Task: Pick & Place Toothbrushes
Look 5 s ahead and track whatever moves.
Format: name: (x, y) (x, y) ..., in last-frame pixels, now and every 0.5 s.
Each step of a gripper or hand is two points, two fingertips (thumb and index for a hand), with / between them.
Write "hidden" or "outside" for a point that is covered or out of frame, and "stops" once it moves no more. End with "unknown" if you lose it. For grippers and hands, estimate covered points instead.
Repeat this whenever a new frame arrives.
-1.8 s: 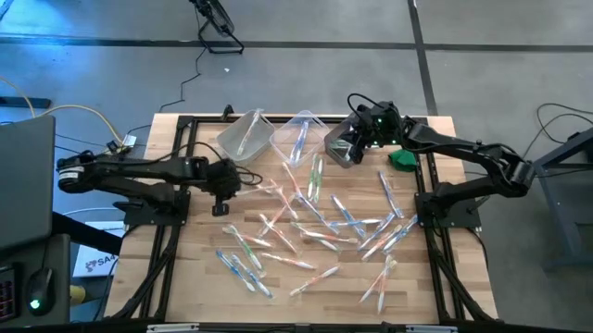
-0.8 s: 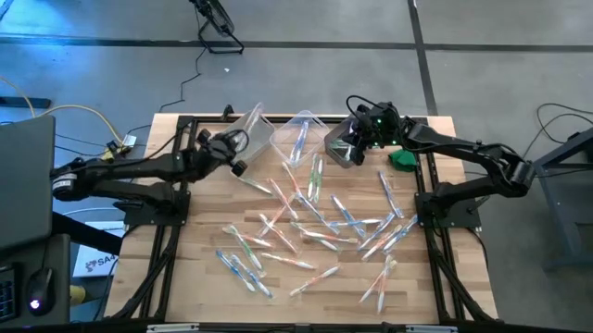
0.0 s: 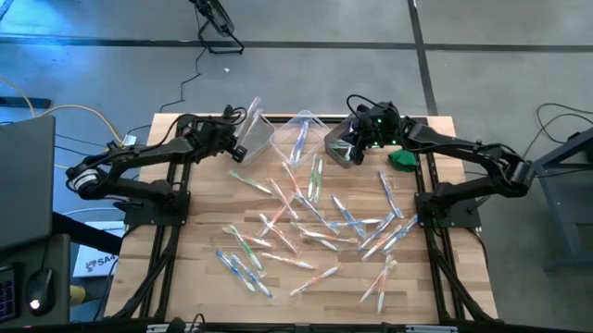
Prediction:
orange wrapped toothbrush: (247, 122) (248, 122) (249, 126) (251, 133) stops
robot's left gripper: (237, 137)/(237, 138) (237, 138)/(238, 138) (238, 138)/(239, 139) (236, 135)/(241, 139) (243, 123)/(248, 127) (248, 136)/(251, 139) (251, 142)/(251, 142) (251, 150)/(251, 151) (255, 156)/(255, 156) (252, 161)/(253, 161) (254, 166)/(254, 166)
robot's right gripper: (341, 138)/(341, 138) (341, 138)/(341, 138) (341, 139)/(341, 139) (341, 139)/(342, 139) (342, 140)/(342, 140) (342, 141)/(342, 140) (342, 142)/(342, 142) (341, 143)/(341, 143) (339, 151)/(339, 151) stops

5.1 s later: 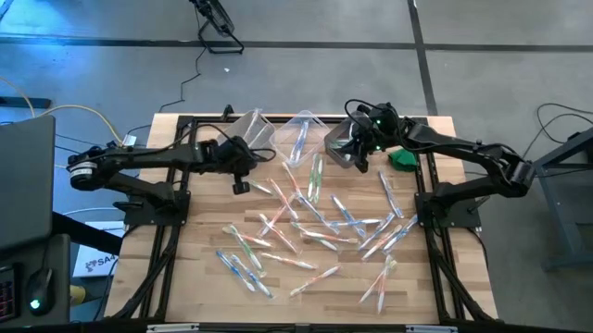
green wrapped toothbrush: (250, 182) (250, 182) (250, 182) (250, 182) (251, 184) (251, 185) (252, 184) (258, 179) (267, 162) (276, 139) (291, 129)
robot's left gripper: (254, 167)/(254, 167) (251, 168)/(251, 178) (246, 176)/(246, 186) (246, 182)/(245, 191) (246, 185)/(245, 190) (243, 188)/(243, 190) (244, 187)/(244, 188) (251, 184)/(251, 184) (269, 164)/(269, 164) (277, 136)/(277, 136) (290, 130)/(290, 130)

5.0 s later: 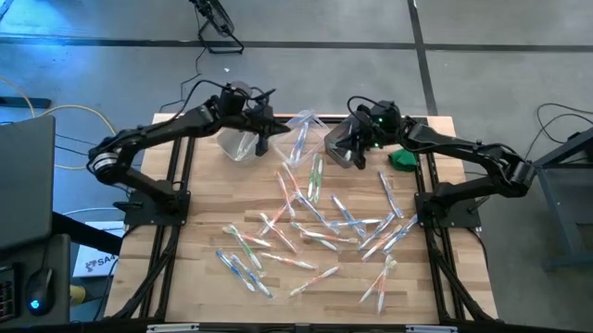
green wrapped toothbrush: (291, 129) (300, 121) (302, 120) (304, 118) (306, 120) (310, 125) (313, 131) (319, 129) (325, 126) (337, 123) (350, 124)
robot's left gripper: (290, 130)/(290, 130) (298, 123)/(298, 123) (299, 120)/(299, 120) (300, 121)/(300, 121) (305, 131)/(305, 131) (311, 140)/(311, 140) (312, 139)/(312, 139) (312, 140)/(312, 140) (311, 128)/(310, 134) (304, 116)/(304, 121) (296, 113)/(296, 118)
robot's right gripper: (335, 145)/(335, 144) (332, 137)/(332, 137) (329, 130)/(329, 129) (317, 128)/(319, 123) (314, 128)/(320, 113) (314, 128)/(319, 116) (317, 122)/(317, 121) (315, 125)/(315, 124) (318, 121)/(318, 120) (331, 113)/(332, 112) (347, 113)/(348, 113)

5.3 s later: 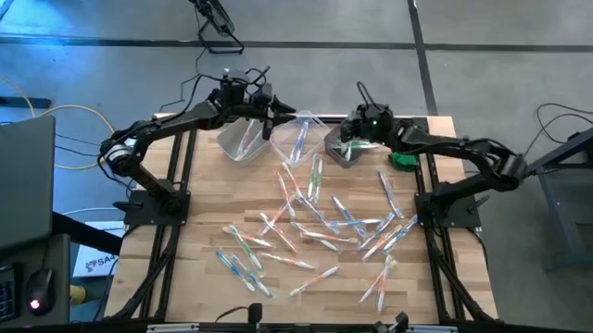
robot's left gripper: (295, 112)/(296, 117) (295, 112)/(296, 118) (295, 112)/(296, 117) (295, 111)/(295, 116) (295, 111)/(295, 116) (286, 118)/(287, 122) (263, 128)/(263, 128) (246, 138)/(246, 138) stops
robot's right gripper: (345, 121)/(346, 121) (345, 127)/(345, 127) (352, 128)/(358, 128) (351, 127)/(362, 127) (356, 126)/(367, 124) (344, 140)/(346, 138) (344, 140)/(344, 140) (344, 141)/(344, 141) (344, 141)/(344, 141) (341, 136)/(341, 136) (345, 149)/(345, 149)

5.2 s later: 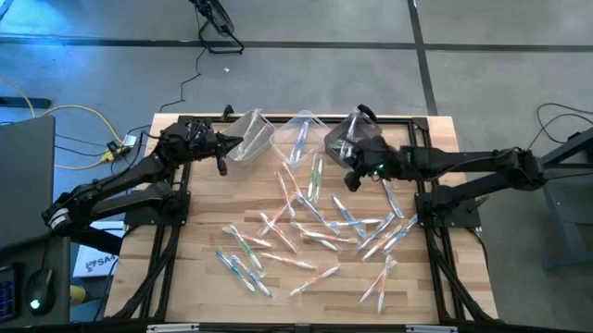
blue wrapped toothbrush: (348, 216) (348, 216) (348, 216) (348, 216) (348, 216) (348, 216) (353, 214) (342, 210) (326, 191) (314, 172) (306, 149)
blue wrapped toothbrush: (356, 222) (356, 222) (356, 222) (356, 222) (356, 222) (356, 222) (359, 215) (355, 213) (357, 206) stops
robot's right gripper: (344, 161)/(344, 161) (341, 179)/(341, 179) (336, 194)/(341, 188) (336, 201)/(341, 196) (335, 205)/(340, 200) (335, 206)/(339, 201) (337, 203)/(338, 203) (326, 199)/(327, 198) (309, 180)/(309, 179) (302, 162)/(303, 162) (297, 141)/(297, 141)

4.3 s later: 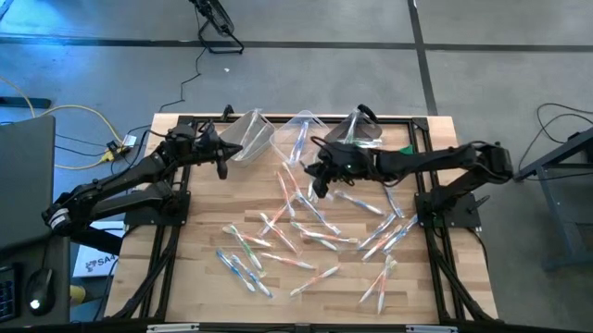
blue wrapped toothbrush: (317, 180) (309, 158) (303, 138) (303, 127) (297, 133) (296, 134) (299, 135) (301, 140) stops
hand on the right: outside outside outside outside outside (312, 323)/(313, 314) (318, 312)/(322, 303) (319, 315)/(322, 305) (318, 320)/(321, 310) outside outside
robot's right gripper: (305, 169)/(306, 169) (298, 150)/(298, 150) (300, 130)/(300, 129) (299, 116)/(299, 115) (290, 133)/(290, 132) (286, 133)/(286, 133) (296, 131)/(296, 130) (293, 132)/(293, 123) (291, 129)/(291, 122) (293, 135)/(293, 133) (307, 145)/(307, 145)

